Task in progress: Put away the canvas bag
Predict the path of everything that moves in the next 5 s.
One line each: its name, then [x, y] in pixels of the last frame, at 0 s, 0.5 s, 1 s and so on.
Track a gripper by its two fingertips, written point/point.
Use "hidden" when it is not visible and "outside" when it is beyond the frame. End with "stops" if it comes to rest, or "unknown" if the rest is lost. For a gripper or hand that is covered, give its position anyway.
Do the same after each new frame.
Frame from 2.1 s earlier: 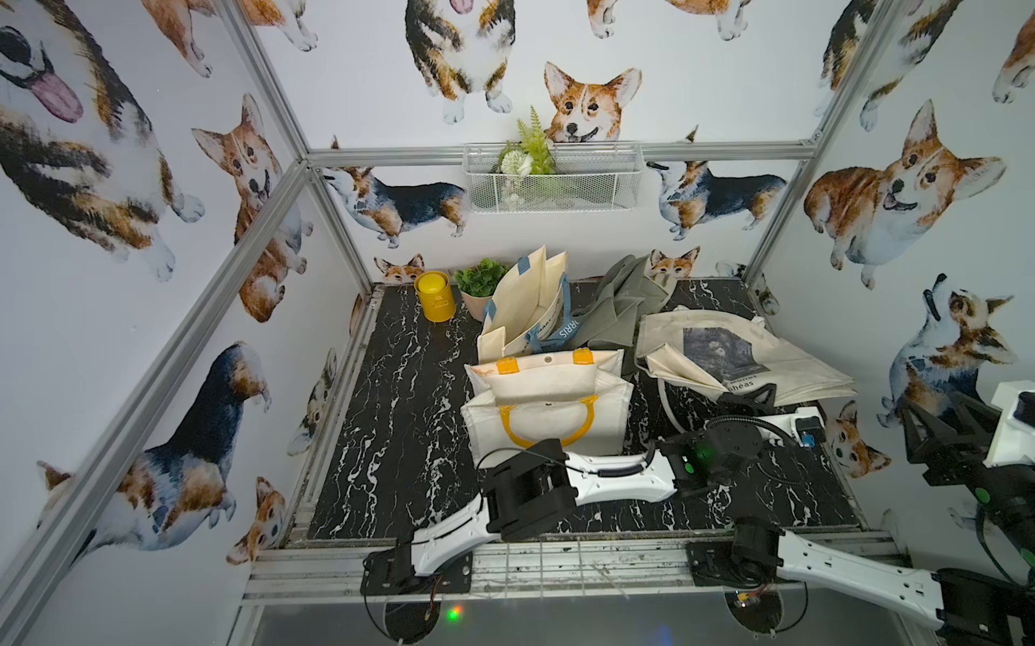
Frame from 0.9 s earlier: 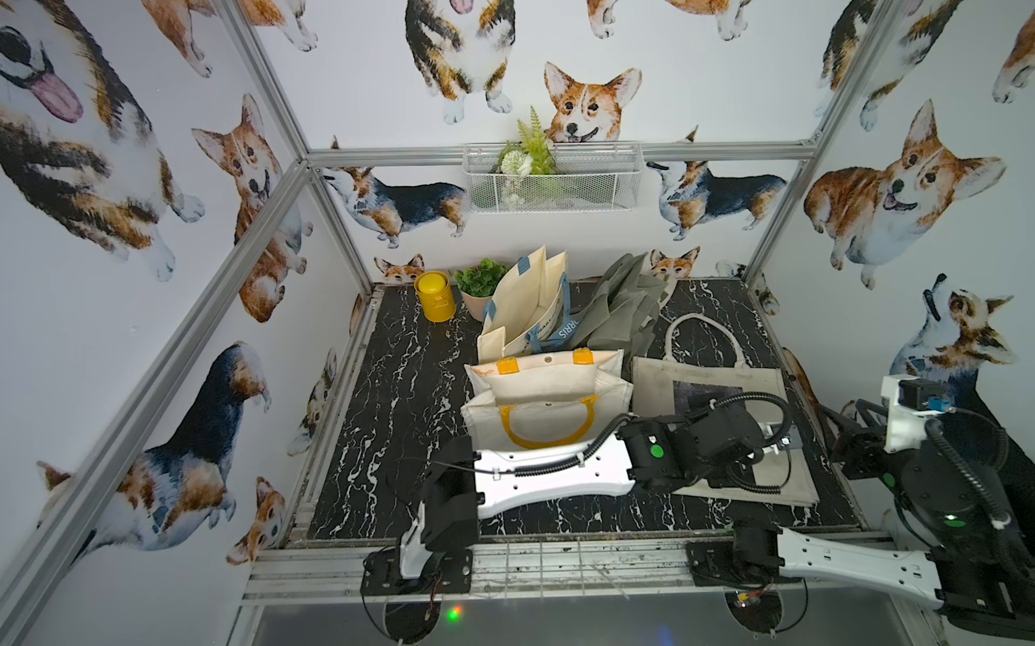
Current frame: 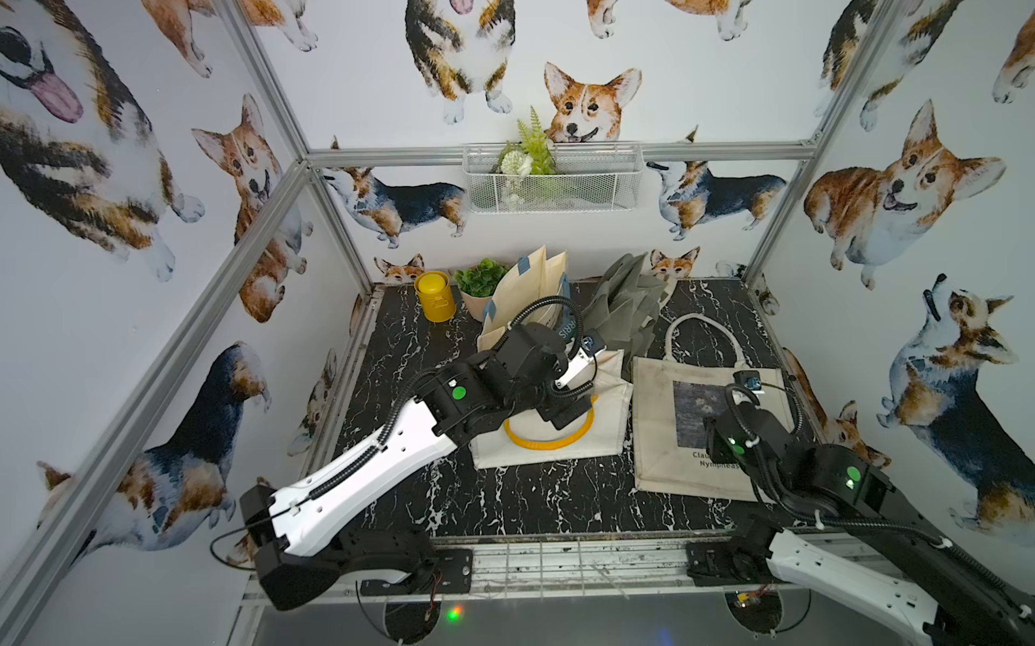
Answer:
white canvas bag with yellow handles: [550, 409] [550, 409] [547, 407] [542, 410] [543, 412] [545, 415] [547, 418] [551, 425] [551, 432] [549, 440] [539, 451]
robot's left gripper: [557, 350]/[587, 394] [539, 359]/[559, 407] [559, 344]/[570, 392] [567, 338]/[580, 380] [580, 352]/[592, 388] [581, 365]/[593, 401] [582, 359]/[593, 401] [591, 368]/[599, 405] [595, 394]/[598, 410] [587, 402]/[587, 403] [569, 418]/[569, 420]
robot's right gripper: [706, 419]/[734, 418] [639, 408]/[660, 400] [611, 417]/[618, 409] [606, 409]/[607, 409] [611, 411]/[611, 411] [610, 411]/[610, 411] [610, 419]/[610, 418] [616, 419]/[617, 418] [616, 418]/[620, 412] [620, 428]/[636, 407] [613, 439]/[627, 408]

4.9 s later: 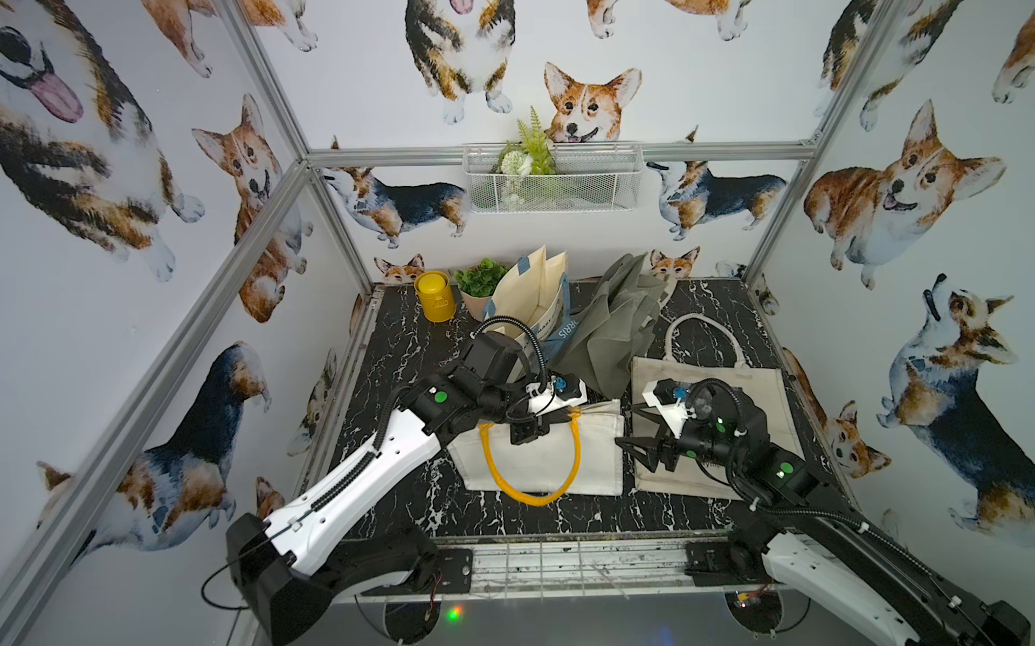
white canvas bag with yellow handles: [539, 451] [545, 449] [550, 430] [560, 425] [572, 420] [592, 425] [596, 425] [586, 408] [594, 403] [602, 404] [609, 411]
robot's left gripper: [570, 416]/[570, 418] [567, 418]/[567, 420] [564, 385]/[565, 387] [557, 350]/[566, 386] [580, 353]/[582, 404] [580, 337]/[585, 394] [603, 377]/[603, 384] [586, 351]/[587, 355] [575, 338]/[582, 358] [576, 358]/[581, 405] [564, 352]/[571, 401]
robot's right gripper: [617, 438]/[631, 409] [605, 444]/[610, 412] [614, 444]/[615, 442] [621, 436]/[621, 434] [634, 421]/[634, 418] [655, 426]/[655, 423] [660, 423]/[660, 417] [646, 455]/[651, 428] [654, 419]/[655, 417] [663, 412]/[663, 410] [671, 417]/[671, 415]

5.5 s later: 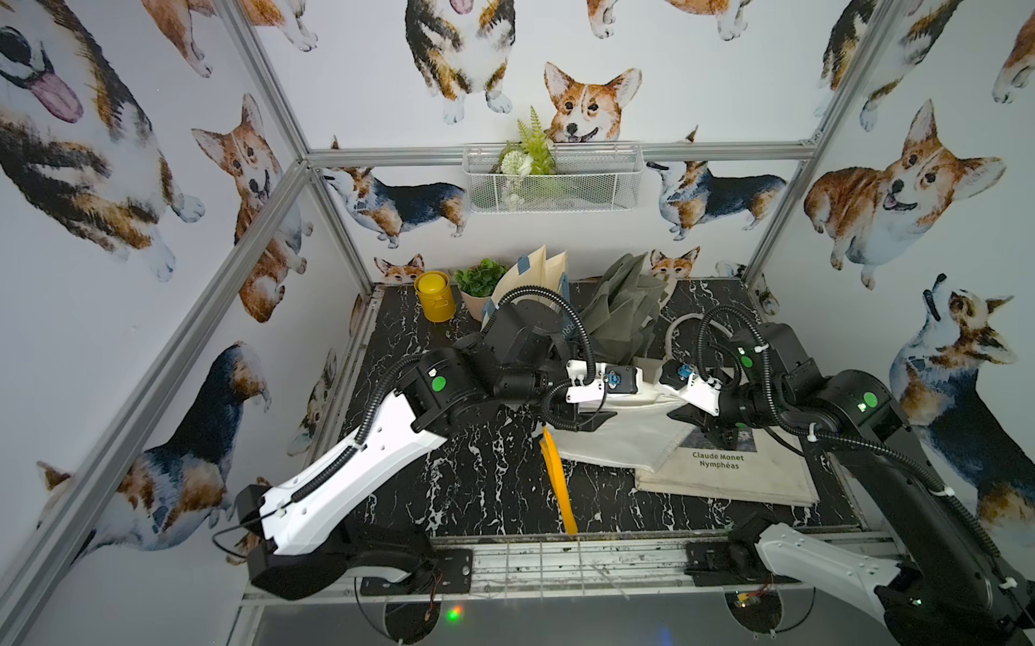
white canvas bag with yellow handles: [616, 418] [618, 417] [619, 418] [619, 423] [621, 422] [622, 414] [622, 407] [627, 409] [634, 418] [622, 406] [617, 396]
robot's left gripper: [614, 360]/[615, 412] [625, 363]/[627, 412] [625, 402]/[625, 403] [593, 374]/[593, 376] [588, 377]/[588, 380] [583, 385]/[583, 388] [580, 359]/[582, 374] [614, 352]/[617, 416] [614, 361]/[614, 362] [585, 337]/[586, 340] [554, 320]/[570, 367]
robot's right gripper: [671, 415]/[671, 413] [671, 418]/[671, 416] [670, 418]/[671, 414] [657, 441]/[667, 401] [654, 423]/[671, 379] [652, 434]/[664, 387] [668, 415]/[668, 414] [676, 416]/[676, 414] [679, 433]/[684, 414] [679, 452]/[689, 425] [698, 429]/[699, 427]

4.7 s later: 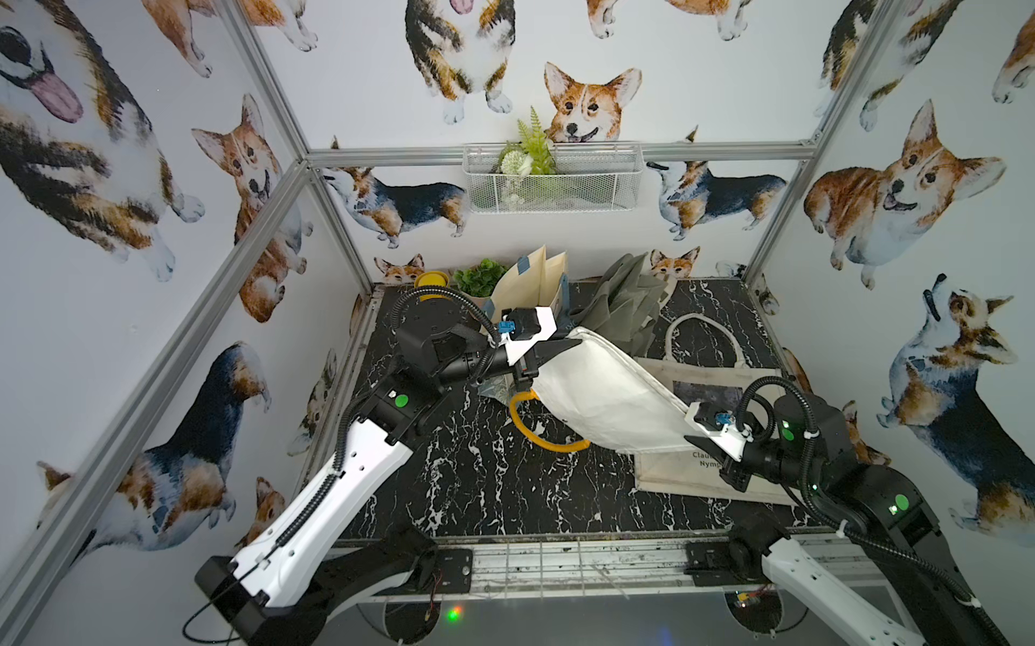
white canvas bag with yellow handles: [613, 396] [620, 397] [621, 401] [621, 402] [655, 387] [734, 344] [735, 328] [739, 308] [743, 308] [737, 333] [725, 366]
robot's left gripper: [579, 335]/[580, 339] [552, 324]/[567, 375] [596, 357]/[596, 410] [633, 352]/[629, 394] [639, 361]/[639, 362] [694, 300]/[695, 301] [723, 275]/[724, 276] [717, 311]/[718, 312] [712, 248]/[713, 249] [724, 336]/[724, 337] [719, 407]/[720, 408]
robot's right gripper: [688, 436]/[689, 433] [698, 427]/[699, 424] [697, 423]/[697, 421] [703, 411]/[704, 409] [709, 403]/[725, 372] [785, 377]/[833, 357] [805, 381]/[860, 372] [825, 414]/[879, 415] [834, 412]/[886, 414] [848, 429]/[898, 432] [851, 435]/[902, 438]

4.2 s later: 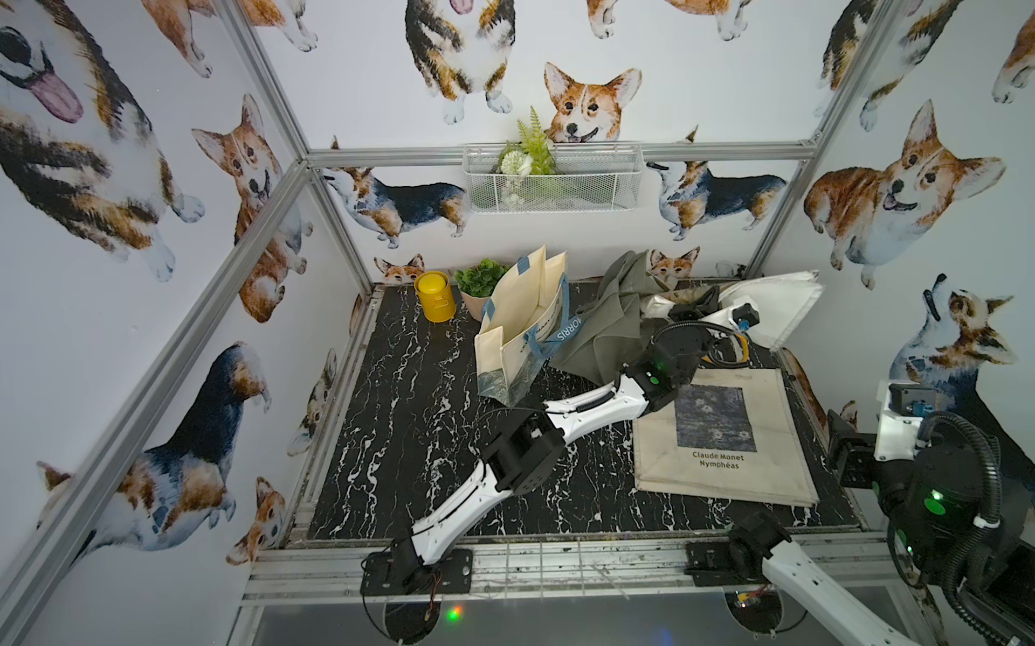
white canvas bag with yellow handles: [744, 313] [732, 346] [720, 379] [708, 412] [707, 429] [705, 433] [705, 433] [705, 433] [698, 432] [679, 429] [685, 428]
beige Monet print tote: [718, 426] [717, 426] [717, 425] [716, 425] [716, 425] [716, 425] [716, 425] [716, 424] [708, 422] [688, 417] [692, 418]
cream bag with blue handles: [522, 325] [522, 325] [522, 325] [522, 325] [522, 325] [522, 325] [522, 325] [522, 325] [518, 322] [501, 313] [501, 313]
robot's left gripper: [716, 289]/[717, 290] [722, 361]/[723, 362] [719, 423]/[719, 424] [693, 426]/[704, 458] [655, 422]/[674, 462] [614, 409]/[642, 431] [602, 410]/[632, 425] [609, 407]/[641, 418] [597, 407]/[629, 416] [579, 409]/[607, 414] [605, 404]/[606, 404]
robot's right gripper: [834, 414]/[884, 415] [856, 435]/[907, 440] [841, 434]/[891, 436] [820, 427]/[869, 428] [763, 420]/[803, 417] [728, 408]/[762, 406] [726, 399]/[755, 406] [734, 387]/[764, 402] [721, 398]/[743, 411] [698, 394]/[718, 405] [716, 402]/[721, 405]

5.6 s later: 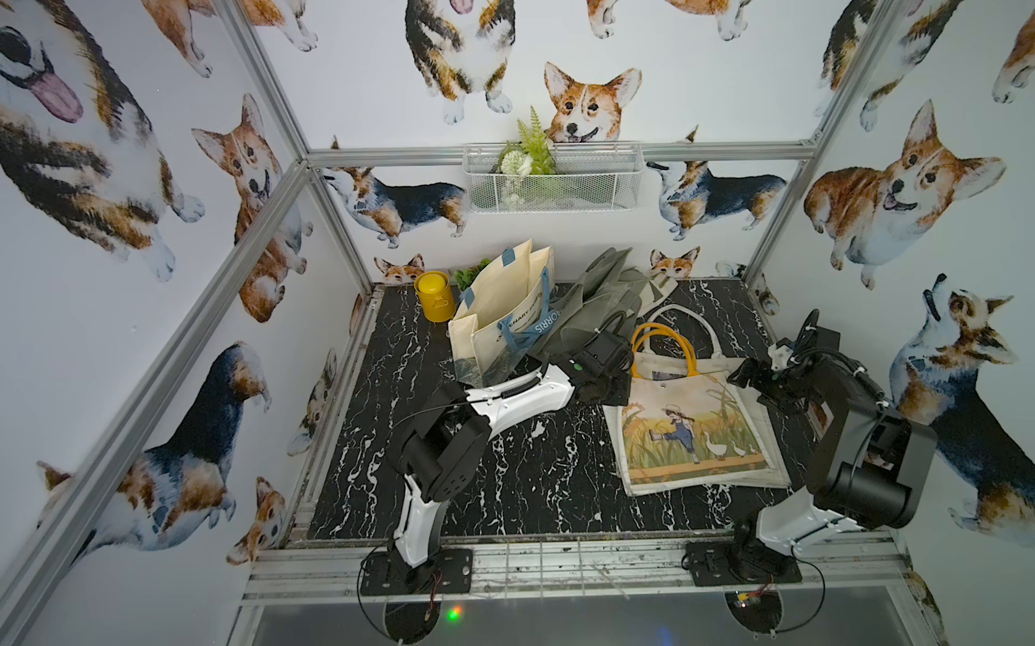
robot's left gripper: [623, 393]/[624, 393] [644, 364]/[645, 364] [630, 347]/[663, 365] [544, 323]/[582, 346] [551, 310]/[581, 336] [567, 304]/[589, 322] [574, 304]/[575, 305] [572, 304]/[574, 305] [572, 306]/[574, 306] [577, 306]/[578, 306] [571, 300]/[572, 299]
robot's right gripper: [729, 378]/[757, 397] [730, 379]/[757, 399] [721, 377]/[751, 393] [671, 409]/[701, 418] [661, 409]/[691, 417] [666, 410]/[697, 418] [673, 405]/[704, 412] [671, 381]/[698, 378] [634, 407]/[658, 383] [579, 389]/[609, 361] [545, 366]/[585, 347]

